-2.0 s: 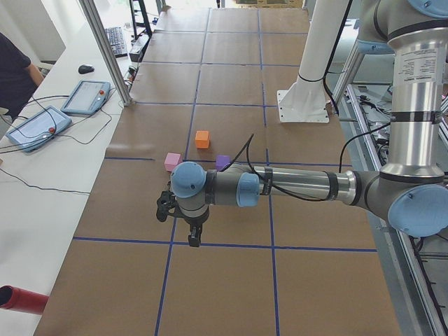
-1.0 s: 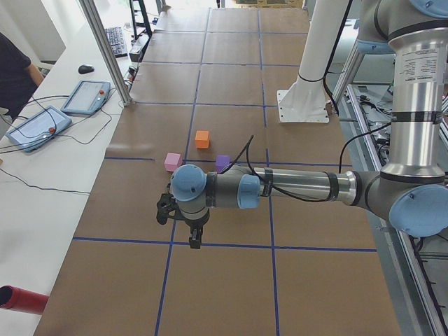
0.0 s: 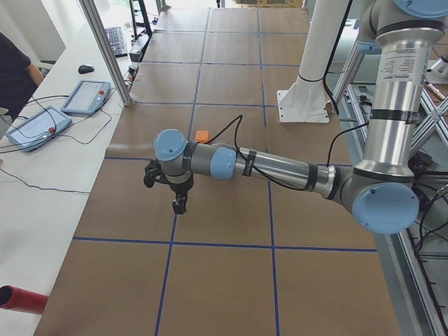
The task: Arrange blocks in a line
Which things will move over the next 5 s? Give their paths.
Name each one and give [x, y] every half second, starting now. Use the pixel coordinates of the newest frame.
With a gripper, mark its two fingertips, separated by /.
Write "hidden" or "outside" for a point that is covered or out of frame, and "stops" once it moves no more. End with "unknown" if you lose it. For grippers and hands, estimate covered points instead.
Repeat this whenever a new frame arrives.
black robot gripper: [178, 213]/[182, 204] [185, 173]/[189, 165] [191, 143]/[195, 138] [195, 140]/[199, 134] [198, 139]/[203, 133] [200, 141]/[203, 135] stops

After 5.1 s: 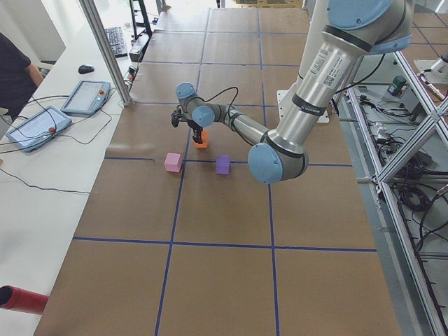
orange cube: [201, 139] [198, 148] [194, 156] [193, 161] [194, 164] [195, 165] stops
black robot gripper: [198, 143]/[202, 136] [194, 151]/[198, 145] [191, 160]/[194, 153] [190, 164]/[193, 157] [190, 167]/[194, 160] [191, 168]/[195, 161] [193, 169]/[196, 162] [194, 169]/[196, 162] [194, 170]/[196, 162] [193, 170]/[196, 162] [191, 174]/[193, 165]

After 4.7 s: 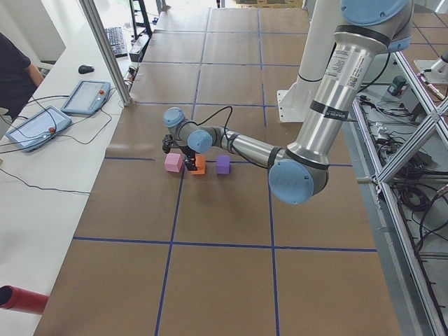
black robot gripper: [193, 170]/[195, 162] [189, 175]/[192, 167] [186, 181]/[189, 172] [187, 196]/[189, 187] [191, 224]/[193, 214] [195, 253]/[196, 242] [195, 259]/[196, 247] [194, 263]/[195, 251] [194, 264]/[195, 252] [195, 261]/[196, 249] [196, 258]/[197, 246]

